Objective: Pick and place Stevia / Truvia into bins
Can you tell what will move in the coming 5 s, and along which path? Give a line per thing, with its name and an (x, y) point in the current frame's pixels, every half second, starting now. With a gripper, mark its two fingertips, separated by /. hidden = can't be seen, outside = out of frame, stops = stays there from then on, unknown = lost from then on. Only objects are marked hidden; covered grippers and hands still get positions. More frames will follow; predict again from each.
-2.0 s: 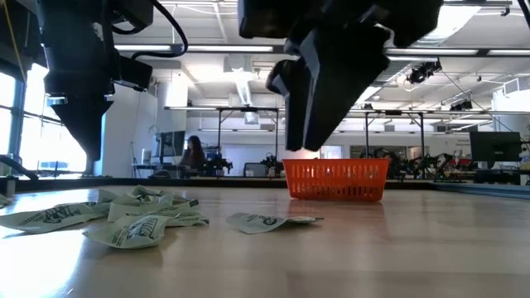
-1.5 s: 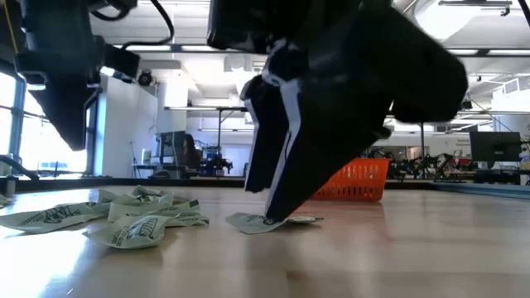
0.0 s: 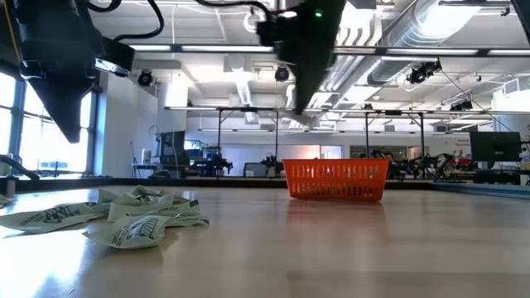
white and green stevia packet: (172, 199) (172, 199) (172, 199) (172, 199) (176, 199) (181, 199) (185, 199) (191, 198) (232, 159) (269, 121) hidden
white and green stevia packet: (157, 199) (157, 199) (157, 199) (157, 199) (157, 199) (157, 199) (157, 199) (157, 199) (165, 199) (172, 199) (172, 199)
robot's left gripper: (77, 142)/(78, 142) (87, 141)/(90, 140) (104, 141)/(110, 136) (147, 168)/(160, 159) (156, 200)/(170, 194) (178, 195)/(190, 186) (177, 196)/(188, 188) (179, 206)/(187, 202) (225, 172)/(227, 171) (293, 115)/(294, 114) (294, 159)/(305, 152)
robot's right gripper: (297, 113)/(297, 113) (352, 164)/(352, 163) (312, 142)/(316, 141) (305, 131)/(308, 132) (304, 128)/(309, 129) (308, 130)/(314, 131) (308, 131)/(314, 131) (309, 131)/(315, 130) (308, 79)/(324, 80) (396, 69)/(409, 67) (397, 72)/(412, 70)

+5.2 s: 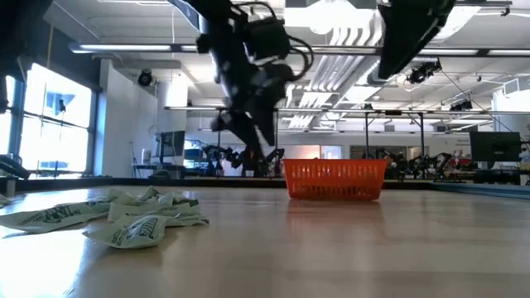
white and green stevia packet: (154, 212) (154, 212) (154, 212) (154, 212) (153, 212) (157, 207) (211, 133) (335, 127) hidden hidden hidden
robot's left gripper: (262, 156)/(276, 146) (159, 113)/(166, 112) (87, 115)/(93, 105) (81, 115)/(85, 102) (81, 116)/(85, 103) (81, 116)/(85, 104) (84, 116)/(89, 104) (64, 139)/(73, 133) (2, 121)/(11, 118) outside outside
robot's right gripper: (382, 78)/(391, 76) (295, 114)/(288, 114) (245, 123)/(238, 137) (192, 170)/(206, 181) (185, 207)/(196, 207) (192, 213)/(194, 213) (234, 128)/(234, 128) (351, 133)/(351, 133) (334, 155)/(343, 148) (331, 156)/(335, 146) (330, 156)/(333, 146)

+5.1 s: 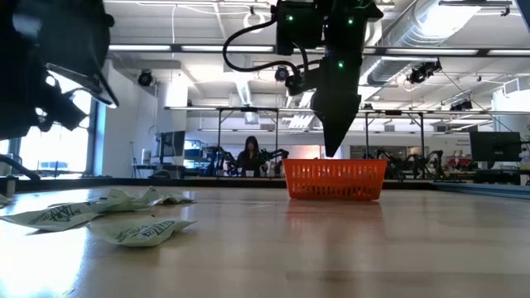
white and green stevia packet: hidden hidden hidden (89, 178) (252, 129) (313, 137) hidden hidden hidden hidden hidden
robot's left gripper: outside outside outside (98, 179)/(98, 180) (277, 98)/(279, 95) (320, 139)/(324, 134) (217, 145)/(226, 141) (105, 127)/(112, 127) (63, 139)/(75, 133) (134, 160)/(143, 153) (129, 180)/(134, 174)
robot's right gripper: (330, 156)/(333, 146) (331, 157)/(334, 148) (331, 157)/(333, 149) (329, 129)/(334, 122) (418, 117)/(420, 105) (475, 125)/(480, 114) (395, 129)/(396, 122) (307, 114)/(302, 121) (255, 144)/(266, 153) (305, 115)/(307, 118) (320, 117)/(320, 118)

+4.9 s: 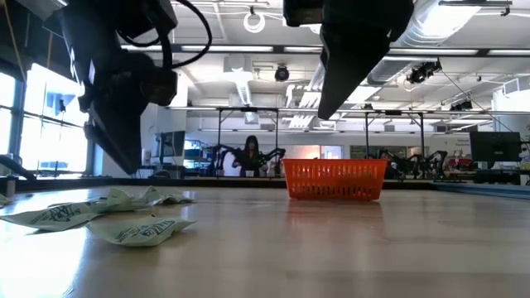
white and green stevia packet: (151, 195) (151, 195) (176, 196) (184, 196) (184, 196) (195, 195) (239, 178) (282, 161) (316, 147) hidden hidden
white and green stevia packet: (172, 199) (172, 199) (190, 199) (192, 199) (192, 199) (199, 199) stops
robot's left gripper: (133, 173)/(139, 165) (142, 181)/(141, 178) (173, 193)/(173, 198) (200, 182)/(200, 183) (175, 189)/(188, 185) (180, 207)/(198, 204) (236, 192)/(237, 192) (281, 114)/(282, 113) (320, 160)/(322, 159) (289, 153)/(303, 140) (252, 90)/(258, 80)
robot's right gripper: (322, 117)/(322, 118) (312, 120)/(317, 120) (307, 120)/(316, 121) (339, 122)/(350, 121) (349, 118)/(370, 117) (344, 117)/(366, 115) (360, 115)/(380, 112) (443, 111)/(458, 103) (475, 114)/(484, 105) (447, 116)/(454, 104) (411, 119)/(424, 108)

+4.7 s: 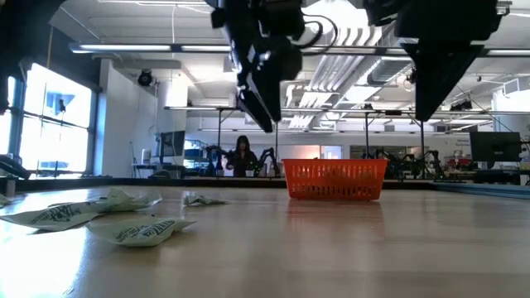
white and green stevia packet: (203, 199) (203, 199) (203, 199) (203, 199) (203, 199) (203, 199) (203, 199) (203, 199) (203, 199) (203, 199) (229, 201)
white and green stevia packet: (119, 196) (119, 196) (119, 196) (119, 196) (119, 196) (119, 196) (119, 196) (119, 196) (119, 196) (119, 196) (171, 198)
robot's left gripper: (269, 135)/(278, 124) (234, 67)/(239, 58) (193, 67)/(197, 54) (204, 28)/(210, 4) outside outside outside outside outside outside (71, 198)/(83, 200)
robot's right gripper: (425, 118)/(434, 105) (393, 121)/(412, 115) (314, 109)/(353, 121) (277, 87)/(314, 111) (391, 48)/(387, 98) outside outside/(527, 92) (423, 104)/(413, 111) (421, 106)/(406, 115) (422, 107)/(407, 115) (413, 109)/(403, 117)

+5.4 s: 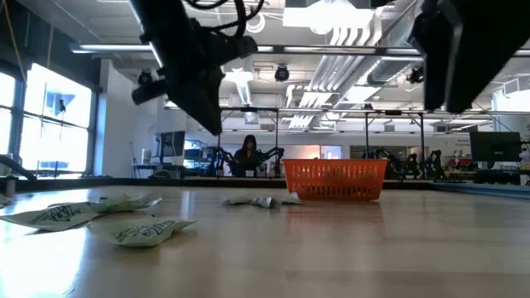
white and green stevia packet: (289, 199) (289, 199) (289, 199) (289, 199) (292, 199) (243, 199) (212, 199) stops
white and green stevia packet: (241, 200) (241, 200) (241, 200) (241, 200) (241, 200) (241, 199) (242, 199) (242, 199) (240, 199) (239, 199) (293, 112)
robot's left gripper: (219, 135)/(223, 134) (100, 153)/(111, 153) (234, 177)/(261, 166) (277, 196)/(312, 185) (277, 203)/(293, 201) (270, 202)/(272, 203) (264, 133)/(265, 132) (250, 168)/(267, 159) (251, 190)/(265, 191) (249, 204)/(250, 205) (297, 113)/(298, 113)
robot's right gripper: (446, 112)/(426, 112) (452, 118)/(429, 117) (527, 117)/(479, 110) (528, 116)/(493, 105) (525, 116)/(496, 102) (528, 113)/(512, 96) outside outside outside outside outside

